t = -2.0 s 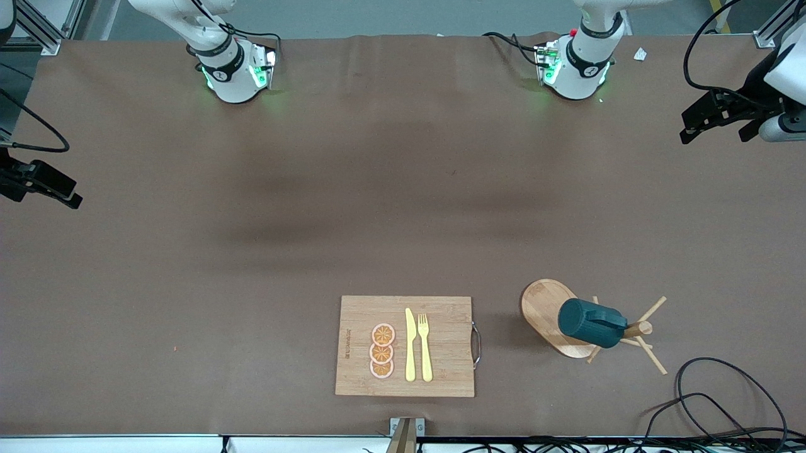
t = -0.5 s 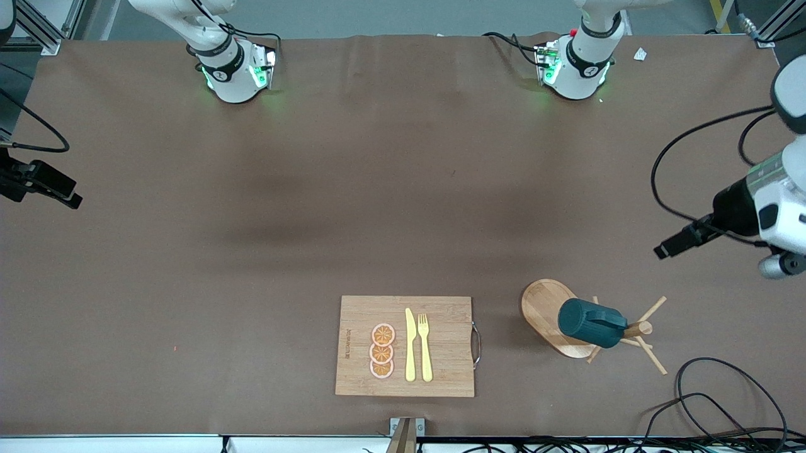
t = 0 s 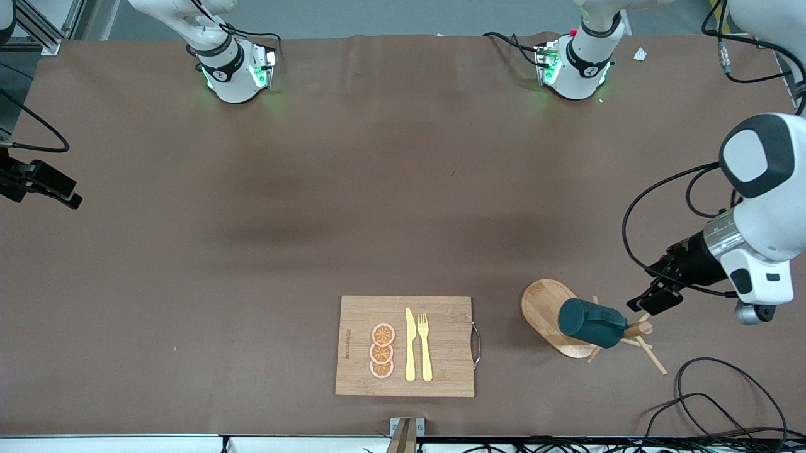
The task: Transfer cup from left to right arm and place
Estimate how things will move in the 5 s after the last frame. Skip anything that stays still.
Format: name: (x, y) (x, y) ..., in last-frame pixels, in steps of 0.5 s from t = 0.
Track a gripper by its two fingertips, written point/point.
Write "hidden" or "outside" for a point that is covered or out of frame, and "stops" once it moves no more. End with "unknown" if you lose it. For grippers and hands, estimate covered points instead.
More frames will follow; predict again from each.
dark teal mug: (592, 322) (592, 322) (592, 322) (592, 322) (592, 322) (591, 324) (585, 326) (563, 318) (504, 292) (450, 272) (420, 259)
robot's left gripper: (631, 308)/(646, 276) (603, 332)/(605, 293) (595, 336)/(593, 296) (598, 339)/(595, 299) (596, 342)/(592, 302) (588, 344)/(585, 306) (586, 343)/(584, 309) (569, 338)/(568, 304) (488, 300)/(504, 273) (424, 270)/(451, 251) (398, 258)/(427, 244)

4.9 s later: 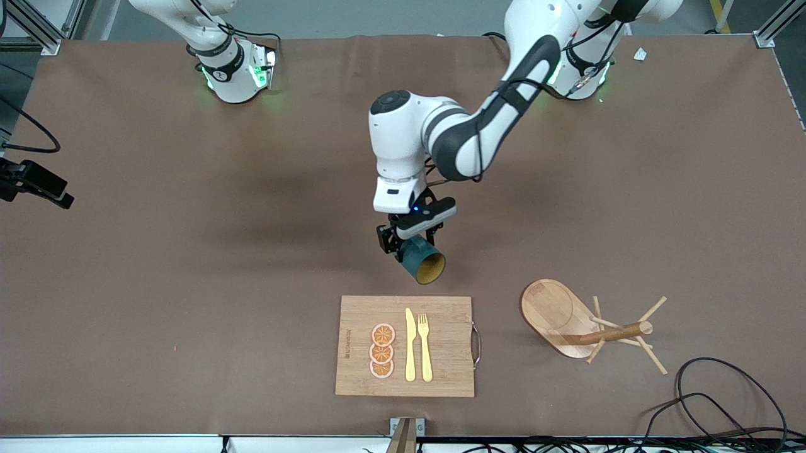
dark teal mug: (422, 260) (410, 250) (404, 240) (400, 233) stops
robot's left gripper: (400, 259)/(428, 245) (391, 250)/(419, 238) (389, 247)/(417, 237) (385, 237)/(412, 229) (377, 228)/(408, 220) (369, 195)/(398, 183) (370, 182)/(399, 163) (430, 216)/(461, 189) (524, 250)/(559, 219) (594, 257)/(631, 228) (671, 230)/(721, 213)
robot's right gripper: (16, 197)/(68, 204) (16, 197)/(68, 204) (16, 198)/(69, 204) (16, 198)/(68, 205) (16, 198)/(68, 205) (18, 197)/(69, 204) (30, 190)/(81, 196) (63, 194)/(111, 198) (175, 203)/(215, 215) (309, 204)/(339, 225) (375, 213)/(400, 237)

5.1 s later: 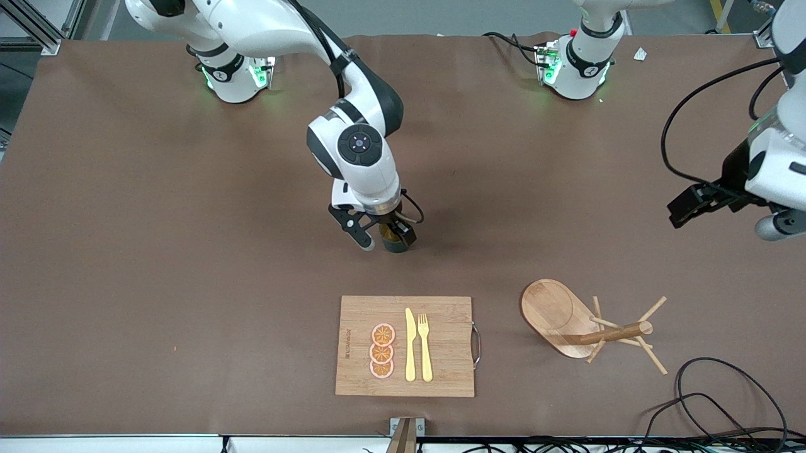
dark teal mug: (395, 232) (395, 232) (395, 232) (390, 235) (347, 260) (230, 286) (182, 293) stops
robot's left gripper: (675, 224)/(727, 209) (708, 184)/(763, 175) (707, 157)/(763, 154) (706, 137)/(764, 134) (704, 133)/(762, 130) (710, 133)/(768, 130) (708, 135)/(766, 132) (707, 135)/(765, 132) (712, 137)/(770, 134) stops
robot's right gripper: (380, 215)/(404, 240) (395, 220)/(418, 244) (396, 229)/(411, 244) (401, 238)/(403, 240) (357, 261)/(359, 262) (231, 293)/(233, 294) (180, 301)/(182, 302) (179, 296)/(181, 297) (178, 294)/(191, 300) (135, 294)/(171, 302) (90, 276)/(133, 280)

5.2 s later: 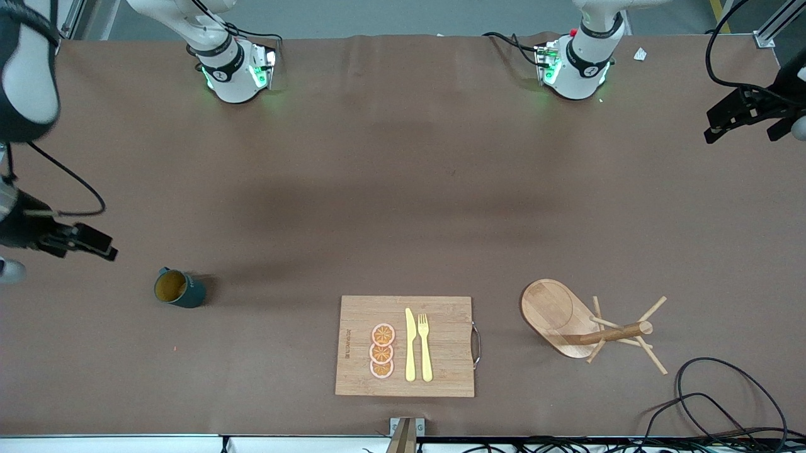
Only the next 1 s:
robot's left gripper: (708, 140)/(766, 137) (698, 135)/(755, 134) (675, 146)/(729, 145)
robot's right gripper: (67, 253)/(113, 256) (37, 196)/(86, 197) (43, 175)/(93, 175)

